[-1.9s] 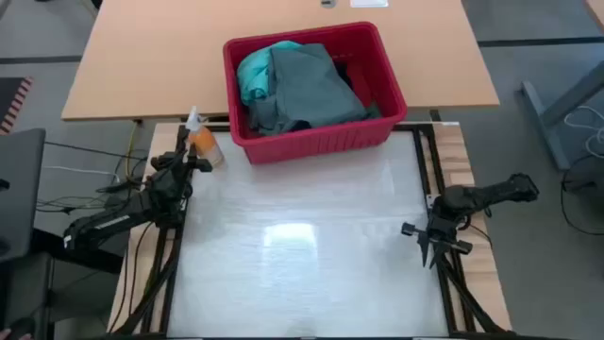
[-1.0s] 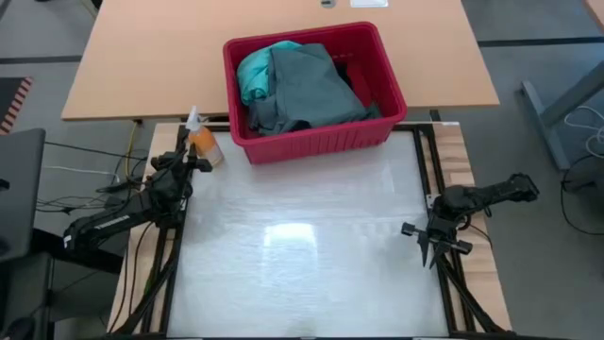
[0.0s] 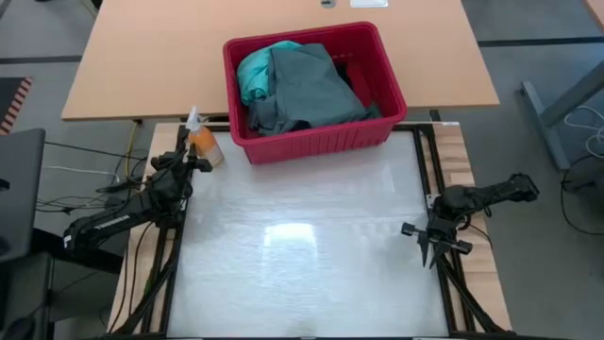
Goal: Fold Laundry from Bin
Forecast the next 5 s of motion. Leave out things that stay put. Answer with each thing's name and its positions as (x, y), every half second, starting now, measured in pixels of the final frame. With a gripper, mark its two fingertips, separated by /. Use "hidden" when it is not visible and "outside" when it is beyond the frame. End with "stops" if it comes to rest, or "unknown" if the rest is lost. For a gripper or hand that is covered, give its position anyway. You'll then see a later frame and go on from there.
robot's left gripper: (186, 142)/(194, 143) (186, 142)/(194, 143) (186, 142)/(194, 143) (206, 147)/(210, 146) (225, 157)/(227, 160) (239, 142)/(243, 148) (263, 125)/(267, 132) (259, 124)/(263, 131) (257, 130)/(262, 136) (257, 136)/(262, 141) (262, 144)/(266, 150)
robot's right gripper: (429, 269)/(423, 267) (429, 269)/(423, 267) (429, 269)/(422, 267) (401, 245)/(397, 240) (387, 221)/(385, 215) (402, 158)/(403, 154) (361, 140)/(363, 133) (333, 93)/(337, 90) (328, 96)/(342, 87) (331, 106)/(343, 100) (331, 86)/(332, 86)

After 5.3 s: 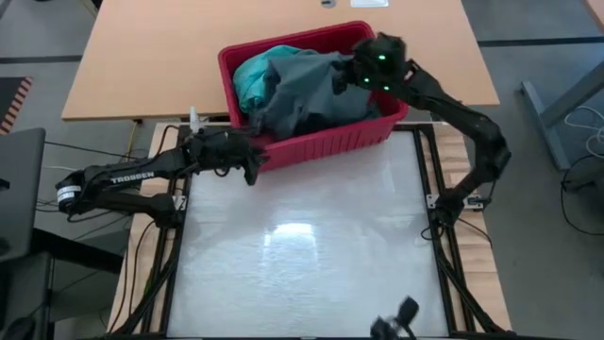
grey-green trousers: (311, 93) (331, 122) (339, 163) (333, 190) (334, 190) (335, 190) (334, 189) (328, 186) (321, 169) (314, 168) (311, 172)
robot's left gripper: (266, 150)/(270, 156) (277, 164)/(279, 172) (282, 172)/(282, 182) (291, 188)/(292, 196) (308, 198)/(308, 207) (329, 205)/(327, 214) (333, 199)/(331, 208) (314, 181)/(313, 190) (288, 190)/(287, 196) (288, 194)/(287, 202) (283, 193)/(280, 209)
robot's right gripper: (333, 67)/(333, 66) (350, 64)/(350, 63) (354, 201)/(354, 200) (353, 241)/(354, 240) (350, 244)/(355, 237) (383, 257)/(391, 251) (391, 256)/(400, 250) (372, 248)/(373, 248) (329, 207)/(329, 207) (290, 208)/(290, 207) (288, 208)/(288, 208)

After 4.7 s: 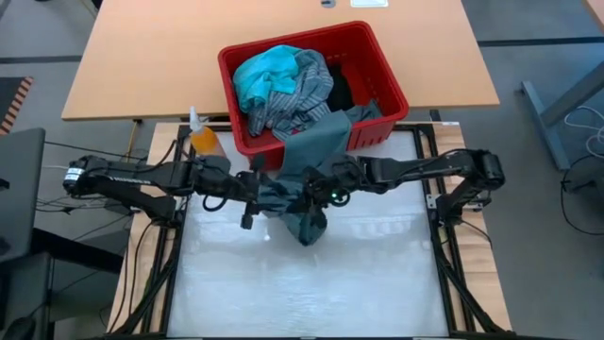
grey-green trousers: (311, 173) (311, 172) (307, 176) (302, 179) (301, 180) (298, 182) (297, 182) (298, 178) (304, 180) (317, 221) (342, 251)
robot's left gripper: (286, 191)/(284, 205) (286, 199)/(282, 213) (281, 213)/(281, 214) (256, 226)/(256, 226) (257, 232)/(257, 232) (247, 239)/(247, 239) (245, 238)/(245, 238) (255, 234)/(255, 234) (253, 192)/(253, 192) (273, 245)/(273, 245) (319, 335)/(319, 335)
robot's right gripper: (286, 211)/(286, 211) (287, 209)/(287, 209) (286, 209)/(286, 207) (299, 210)/(301, 203) (288, 221)/(291, 209) (288, 224)/(294, 214) (290, 225)/(297, 216) (289, 202)/(290, 201) (306, 194)/(306, 193) (344, 299)/(343, 298) outside

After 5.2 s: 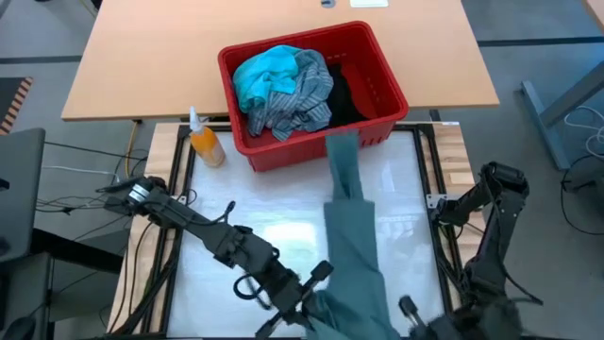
grey-green trousers: (352, 263) (347, 240) (337, 218) (339, 240) (338, 247) (336, 247) (335, 247) (334, 247) (332, 247) (333, 245) (338, 237)
robot's left gripper: (328, 337)/(328, 337) (327, 266)/(327, 266) (301, 214)/(301, 214) (299, 250)/(299, 250) (290, 269)/(290, 269) (288, 273)/(288, 273) (283, 276)/(283, 276) (279, 279)/(279, 279) (274, 282)/(274, 282) (273, 282)/(273, 282) (299, 260)/(299, 260)
robot's right gripper: outside (368, 241)/(368, 240) (351, 233)/(351, 232) (345, 293)/(346, 292) (345, 305)/(349, 301) (324, 290)/(325, 281) (322, 297)/(319, 285) (307, 307)/(305, 293) (310, 310)/(309, 296) (310, 293)/(311, 286) (344, 275)/(345, 274)

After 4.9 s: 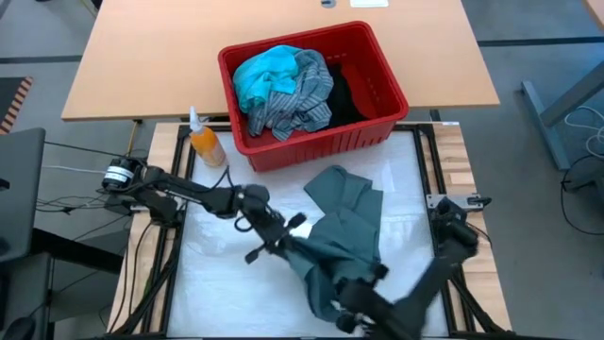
grey-green trousers: (338, 242) (339, 218) (338, 147) (323, 228) (330, 234) (334, 238) (334, 240) (337, 242) stops
robot's left gripper: (294, 268)/(294, 268) (304, 207)/(304, 207) (299, 110)/(299, 110) (272, 248)/(272, 248) (312, 278)/(312, 278) (333, 274)/(333, 274) (333, 283)/(333, 283) (342, 288)/(342, 288) (337, 289)/(337, 289) (338, 285)/(334, 291) (342, 274)/(333, 286)
robot's right gripper: (338, 277)/(339, 276) (359, 199)/(360, 198) (400, 95)/(401, 94) (371, 241)/(372, 240) (344, 281)/(345, 280) (342, 282)/(343, 280) (335, 282)/(336, 280) (350, 300)/(350, 298) (347, 297)/(348, 296) stops

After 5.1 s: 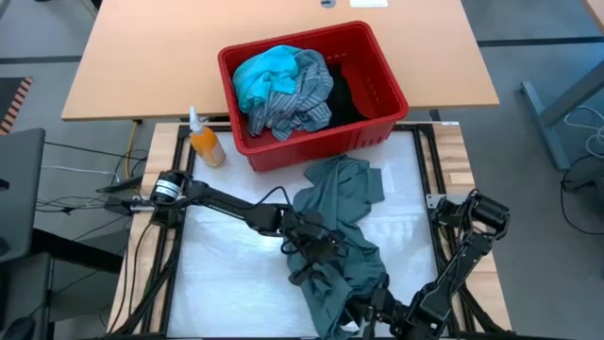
grey-green trousers: (338, 243) (338, 243) (337, 242) (336, 242) (334, 241) (333, 239) (331, 238) (329, 236) (304, 230) (265, 206) (194, 164)
robot's left gripper: (342, 275)/(331, 287) (344, 285)/(333, 296) (343, 288)/(332, 298) (338, 292)/(326, 301) (326, 298)/(325, 299) (328, 293)/(327, 293) (331, 285)/(330, 286) (323, 279)/(322, 279) (279, 236)/(279, 237) (229, 156)/(229, 157) (126, 76)/(125, 76)
robot's right gripper: (344, 297)/(345, 296) (342, 298)/(342, 296) (337, 293)/(338, 291) (330, 290)/(331, 288) (325, 288)/(327, 284) (330, 305)/(333, 292) (328, 311)/(331, 302) (332, 298)/(335, 288) (357, 235)/(361, 224) (344, 216)/(345, 207) (319, 246)/(319, 238)

